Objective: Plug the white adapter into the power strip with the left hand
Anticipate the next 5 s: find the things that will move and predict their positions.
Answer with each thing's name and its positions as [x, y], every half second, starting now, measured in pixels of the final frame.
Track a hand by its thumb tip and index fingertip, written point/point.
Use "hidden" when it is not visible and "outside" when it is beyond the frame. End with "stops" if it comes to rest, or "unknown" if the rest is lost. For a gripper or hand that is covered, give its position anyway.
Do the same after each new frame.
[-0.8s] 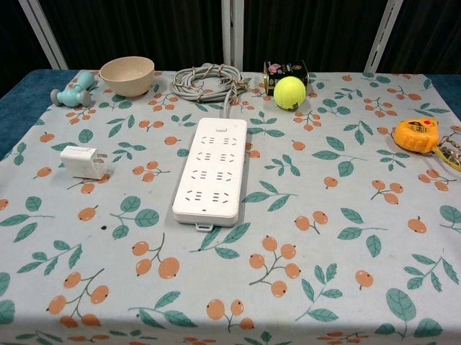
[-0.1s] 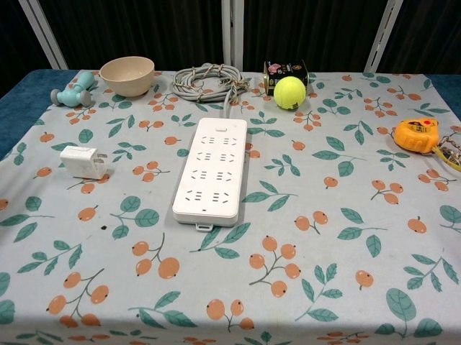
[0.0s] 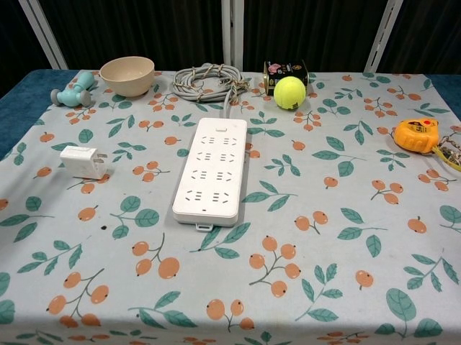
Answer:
white adapter: [84, 162] [84, 162] [84, 162] [85, 161] [77, 159] [83, 163] [82, 165] [82, 165] [82, 165] [85, 162] [130, 137]
left robot hand: outside [74, 164]/[93, 127] [75, 166]/[87, 144] [84, 169]/[90, 145] [73, 168]/[84, 145] [76, 170]/[94, 148] [74, 175]/[99, 139] [80, 172]/[94, 145] [83, 177]/[94, 152] [85, 171]/[92, 146] [130, 146]/[138, 121]

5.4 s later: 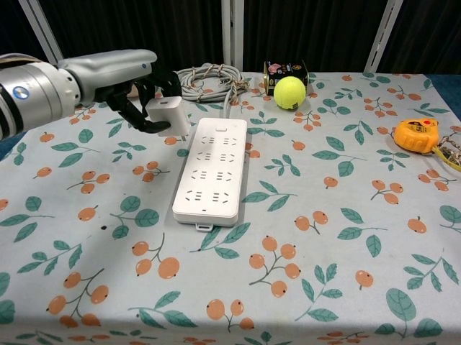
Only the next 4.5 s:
white adapter: [169, 116] [189, 129] [199, 135] [196, 138] [194, 138] [196, 140] [199, 141] [201, 143] stops
left robot hand: [169, 125]/[176, 101] [191, 137]/[198, 111] [202, 143]/[209, 117] [199, 145]/[207, 119] [196, 147]/[205, 121] [198, 149]/[208, 122] [202, 152]/[212, 124] [204, 155]/[214, 127] [204, 158]/[214, 130] [197, 157]/[217, 110]

